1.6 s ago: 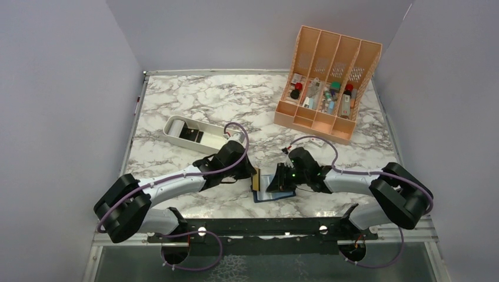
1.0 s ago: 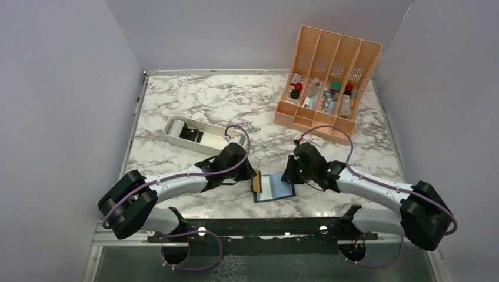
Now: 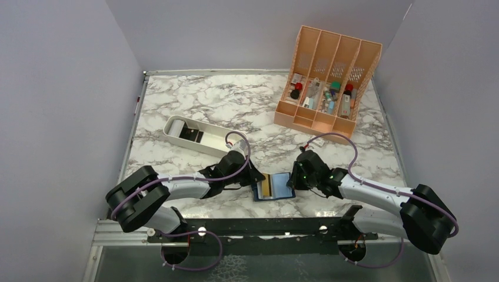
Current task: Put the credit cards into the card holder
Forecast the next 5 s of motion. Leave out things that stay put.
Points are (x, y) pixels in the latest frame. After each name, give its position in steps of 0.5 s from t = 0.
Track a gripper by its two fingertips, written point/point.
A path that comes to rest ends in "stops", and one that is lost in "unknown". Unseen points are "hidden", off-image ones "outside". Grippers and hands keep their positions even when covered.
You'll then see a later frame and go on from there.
robot's left gripper: (265, 177)/(265, 177) (267, 176)/(267, 176) (267, 177)/(267, 177) (267, 179)/(267, 179) (268, 177)/(268, 177) (269, 176)/(269, 176) (268, 180)/(269, 180) (263, 181)/(269, 179) (269, 182)/(276, 181) stops

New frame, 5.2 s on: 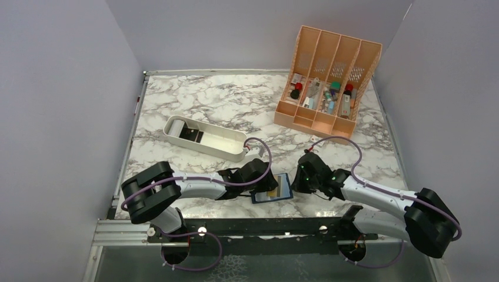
robot's left gripper: (269, 184)/(277, 184) (273, 188)/(281, 187) (275, 186)/(283, 186) (267, 182)/(276, 182) (255, 183)/(266, 184) (255, 185)/(264, 186) (263, 189)/(263, 189) (266, 190)/(266, 190) stops
robot's right gripper: (291, 187)/(294, 188) (288, 189)/(290, 189) (292, 190)/(295, 191) (287, 186)/(292, 187) (283, 185)/(288, 187) (283, 188)/(289, 189) (281, 187)/(286, 188) (278, 186)/(284, 188) (276, 187)/(283, 189) (270, 185)/(275, 187) (267, 188)/(272, 189)

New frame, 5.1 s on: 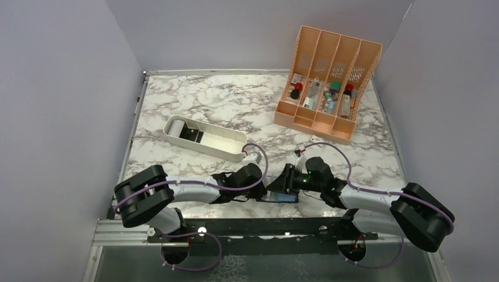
robot's left gripper: (267, 192)/(267, 192) (266, 192)/(268, 192) (256, 188)/(262, 188) (237, 153)/(245, 152) (193, 126)/(202, 124) (177, 115)/(188, 115) (176, 124)/(187, 126) (175, 126)/(183, 128) (180, 126)/(183, 127) stops
robot's right gripper: (267, 188)/(271, 189) (265, 187)/(269, 188) (268, 187)/(273, 188) (271, 186)/(276, 186) (278, 182)/(283, 182) stops

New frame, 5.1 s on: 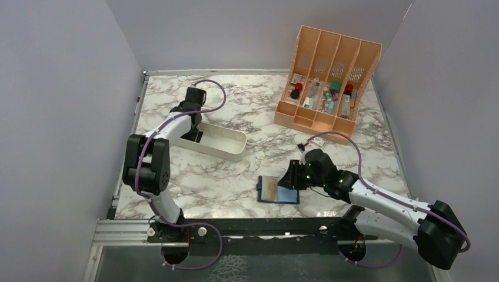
black credit card: hidden hidden (204, 127) (235, 138) (257, 166) (267, 181) (271, 183) (273, 186) stops
robot's left gripper: (181, 125)/(181, 125) (186, 119)/(186, 119) (202, 113)/(202, 113) (230, 133)/(230, 133) (253, 159)/(253, 159) (266, 176)/(266, 176) (268, 177)/(268, 177) (270, 181)/(270, 181) stops
robot's right gripper: (278, 183)/(284, 183) (278, 183)/(284, 183) (277, 182)/(285, 183) (281, 184)/(288, 184) (283, 186)/(289, 187) (286, 187)/(292, 187) (287, 186)/(292, 187) (291, 185)/(297, 186) (294, 184)/(300, 185) (295, 188)/(301, 190) (292, 188)/(296, 189)

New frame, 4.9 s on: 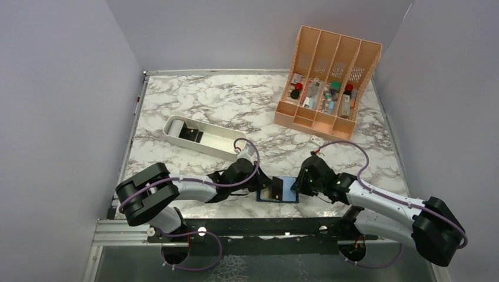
robot's left gripper: (274, 182)/(274, 182) (269, 180)/(269, 180) (268, 181)/(268, 181) (270, 182)/(270, 182) (275, 183)/(275, 183) (277, 185)/(278, 184) (276, 185)/(282, 184) (277, 186)/(284, 185) (276, 186)/(284, 185) (275, 183)/(284, 183) (268, 165)/(278, 166)

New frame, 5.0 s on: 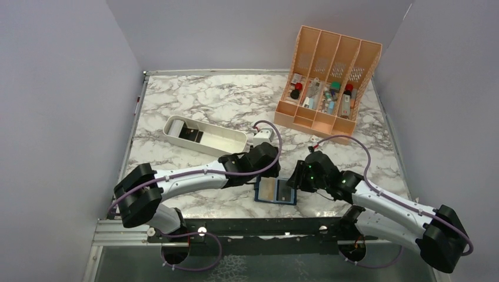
black credit card: hidden hidden hidden hidden hidden hidden (205, 127) (236, 141) (265, 166) (269, 164) (275, 176)
robot's left gripper: (268, 165)/(278, 167) (216, 132)/(225, 131) (182, 124)/(192, 125) (175, 126)/(185, 129) (178, 125)/(181, 126) (186, 121)/(186, 121) (207, 116)/(207, 116) (234, 136)/(234, 136) (263, 159)/(263, 159) (267, 160)/(267, 160) (256, 165)/(261, 164)
robot's right gripper: (287, 183)/(295, 185) (284, 177)/(297, 179) (282, 178)/(295, 179) (282, 179)/(295, 179) (282, 178)/(295, 179) (282, 178)/(295, 179) (277, 176)/(288, 176) (272, 169)/(276, 168) (267, 166)/(270, 165) (273, 166)/(273, 166) (278, 178)/(278, 178)

